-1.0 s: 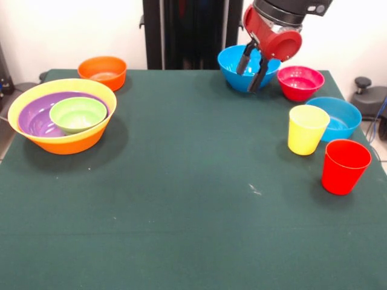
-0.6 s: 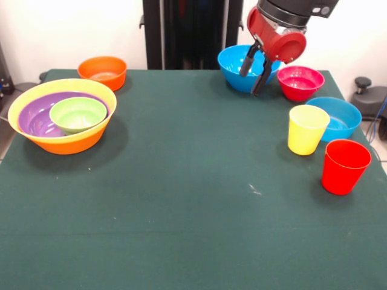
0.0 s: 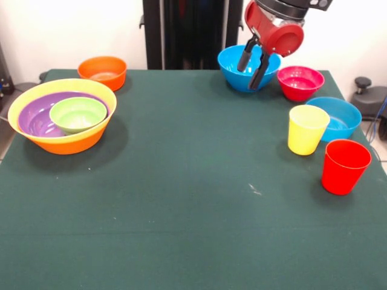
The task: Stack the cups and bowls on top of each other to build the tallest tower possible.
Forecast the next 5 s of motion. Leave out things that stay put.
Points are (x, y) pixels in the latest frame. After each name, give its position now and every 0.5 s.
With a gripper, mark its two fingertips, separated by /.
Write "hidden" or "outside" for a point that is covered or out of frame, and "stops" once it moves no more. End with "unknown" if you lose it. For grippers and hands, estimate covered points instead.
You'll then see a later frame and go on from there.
gripper: (249, 86)/(241, 73) (253, 79)/(244, 66) (267, 75)/(257, 62) (262, 60)/(254, 48) (245, 45)/(238, 33) (218, 42)/(215, 32) (201, 46)/(199, 36) (196, 52)/(195, 42) (180, 58)/(175, 46) (130, 42)/(118, 30) (134, 36)/(120, 25)

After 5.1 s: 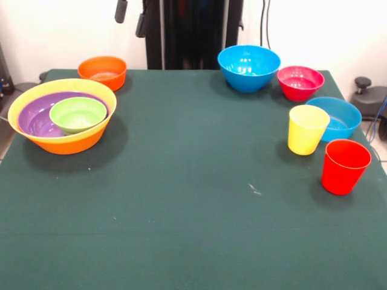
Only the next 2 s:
gripper: (136, 36)/(122, 25) (150, 41)/(132, 31) (157, 57)/(135, 48) (181, 67)/(156, 60) (195, 72)/(168, 67)

